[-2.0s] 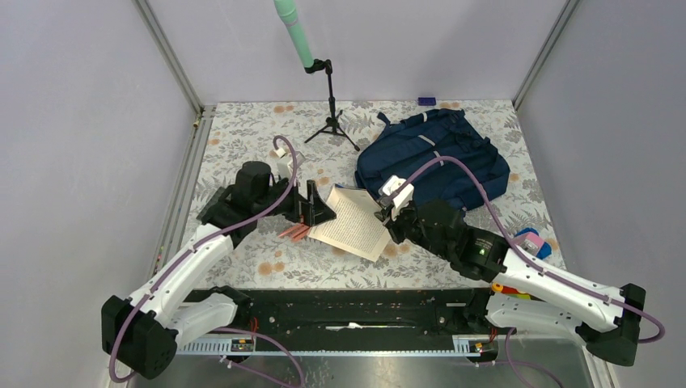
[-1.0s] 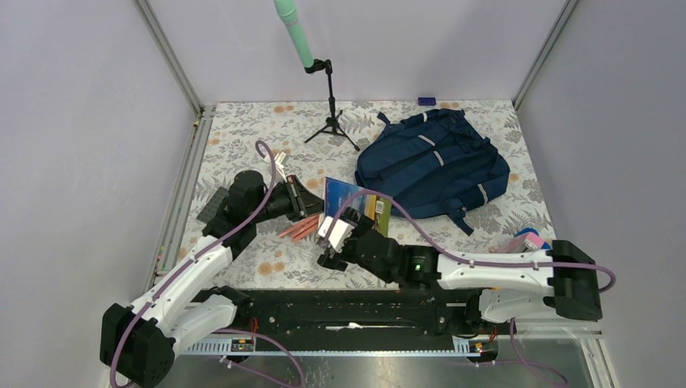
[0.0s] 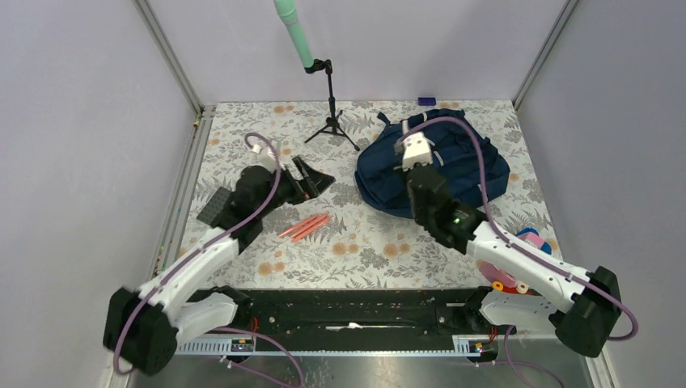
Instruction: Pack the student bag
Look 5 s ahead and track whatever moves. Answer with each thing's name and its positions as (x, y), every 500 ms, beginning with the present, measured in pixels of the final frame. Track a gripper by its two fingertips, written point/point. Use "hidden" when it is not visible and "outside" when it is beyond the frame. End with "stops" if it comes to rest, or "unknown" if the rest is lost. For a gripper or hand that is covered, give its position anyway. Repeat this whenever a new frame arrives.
blue and green paperback book: hidden (442, 204) (438, 208) (414, 210) (391, 200) (393, 191) (400, 188) stops
robot's left gripper: (316, 185)/(334, 179) (352, 192)/(371, 181) (367, 189)/(376, 185) (382, 165)/(382, 165) (391, 148)/(391, 148) (391, 144)/(392, 144) (391, 144)/(392, 144) (392, 146)/(392, 146) (391, 146)/(392, 146) (390, 148)/(390, 148) (358, 146)/(377, 146)
robot's right gripper: (413, 164)/(414, 163) (438, 180)/(440, 180) (433, 197)/(434, 197) (406, 207)/(408, 206) (382, 204)/(383, 203) (383, 190)/(384, 189) (395, 183)/(401, 168) (372, 209)/(384, 185) (394, 203)/(422, 185) (400, 174)/(418, 162) (427, 134)/(429, 133)

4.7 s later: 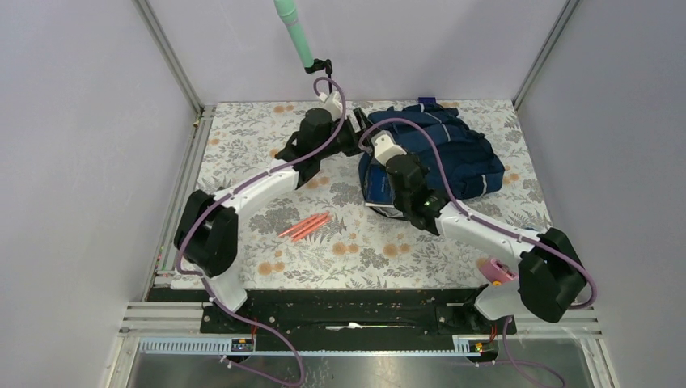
blue and green paperback book: (401, 188) (402, 185) (402, 184) (402, 184) (410, 174) (421, 161) (412, 144) (408, 166) (399, 199) hidden hidden
navy backpack: (431, 160) (423, 159) (419, 158) (416, 157) (419, 147) (422, 136) (405, 116) (399, 139) (382, 166) (376, 164) (378, 173)
robot's left gripper: (375, 143)/(390, 138) (337, 158)/(358, 162) (328, 197)/(348, 193) (347, 191)/(363, 186) (366, 191)/(366, 191) (386, 162)/(386, 162) (387, 144)/(387, 144) (387, 172)/(387, 172) (385, 198)/(385, 198) (369, 174)/(369, 174) (365, 168)/(365, 168)
robot's right gripper: (413, 155)/(415, 154) (439, 126)/(441, 125) (437, 126)/(440, 125) (435, 127)/(438, 126) (435, 127)/(437, 127) (441, 103)/(444, 102) (423, 75)/(426, 75) (422, 103)/(425, 102) (403, 134)/(405, 132) (385, 133)/(415, 109) (401, 197)/(423, 165)

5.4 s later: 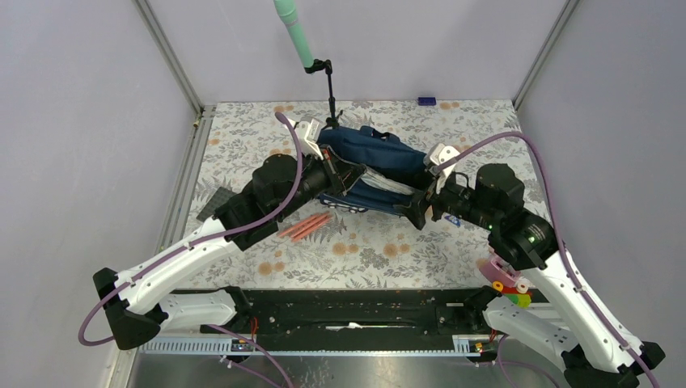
navy backpack: (375, 173) (367, 161) (369, 148) (373, 143) (378, 138) (382, 136) stops
robot's left gripper: (365, 167)/(365, 167) (331, 158)/(354, 170) (288, 167)/(315, 174) (296, 154)/(311, 159) (308, 145)/(318, 149) (314, 138)/(319, 140) (319, 139)/(323, 141) (326, 134)/(332, 137) (332, 135)/(332, 135) (328, 120)/(328, 120) (310, 108)/(334, 121)
robot's right gripper: (394, 203)/(412, 178) (405, 169)/(405, 169) (411, 145)/(412, 145) (418, 128)/(418, 128) (425, 125)/(425, 125) (426, 127)/(426, 127) stops

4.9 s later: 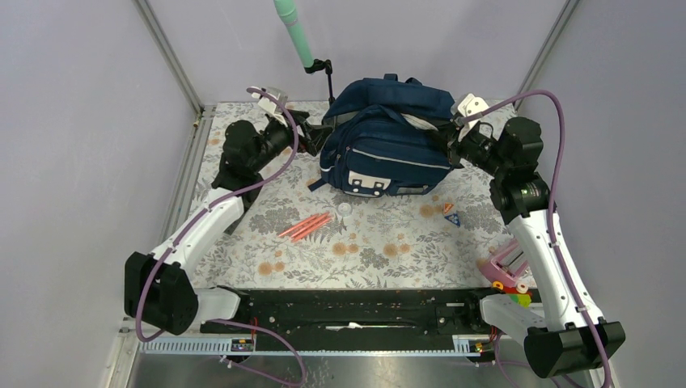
navy backpack: (387, 137) (386, 132) (376, 128) (364, 132) (361, 155) (354, 182) (350, 191) (349, 194) stops
robot's left gripper: (310, 114)/(334, 127) (331, 105)/(344, 114) (330, 123)/(330, 123) (318, 133)/(318, 133) (313, 137)/(313, 137) (312, 139)/(312, 139) (308, 141)/(308, 141) stops
robot's right gripper: (428, 129)/(428, 129) (428, 130)/(428, 129) (405, 100)/(408, 97) (392, 82)/(419, 69) (400, 116)/(427, 114) (408, 156)/(437, 156) (415, 192)/(431, 193) (405, 199)/(410, 199) (401, 190)/(408, 192) (403, 184)/(410, 191) (400, 183)/(405, 193)

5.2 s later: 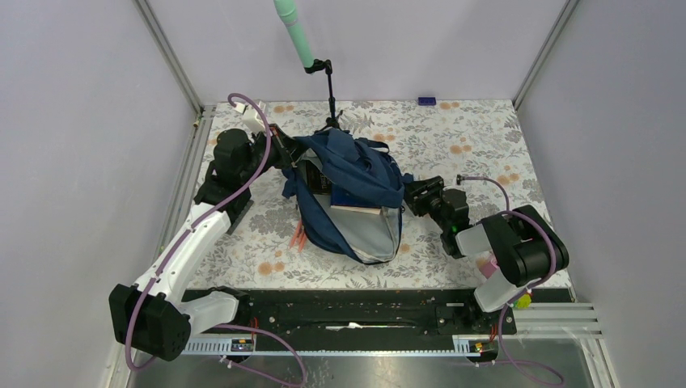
robot's left gripper: (308, 144)/(308, 144) (307, 143)/(307, 143) (306, 145)/(306, 145) (305, 146)/(305, 146) (305, 147)/(306, 147) (264, 174)/(292, 179) (275, 169)/(301, 174) (365, 173)/(388, 176) (387, 177)/(402, 178) (396, 179)/(396, 179) (397, 167)/(397, 167)
robot's right gripper: (399, 182)/(401, 191) (397, 184)/(398, 192) (403, 188)/(403, 190) (397, 188)/(398, 190) (395, 190)/(395, 190) (402, 199)/(402, 199) (403, 204)/(403, 204) stops

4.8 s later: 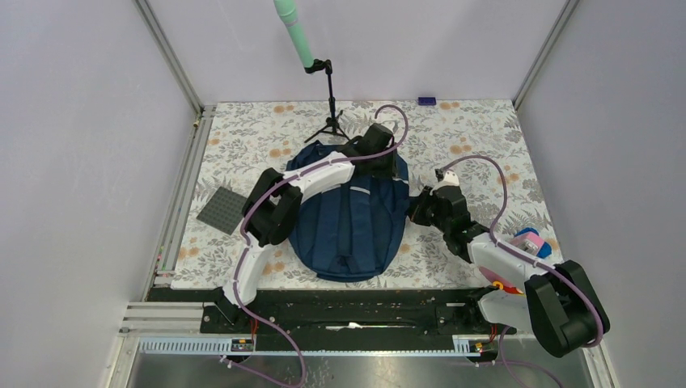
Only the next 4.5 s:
navy backpack: (346, 209) (346, 202) (345, 194) (346, 190) (349, 189) (350, 184) stops
robot's left gripper: (397, 175)/(397, 175) (393, 154)/(393, 154) (389, 143)/(389, 143) (386, 135)/(390, 134) (376, 140)/(397, 145) (389, 178)/(404, 196) (411, 197)/(422, 218) (404, 199)/(415, 220) (414, 207)/(415, 208) (413, 198)/(413, 198)
robot's right gripper: (405, 207)/(405, 207) (401, 216)/(401, 216) (397, 233)/(397, 233) (395, 243)/(395, 243) (405, 234)/(405, 234) (413, 217)/(413, 217) stops

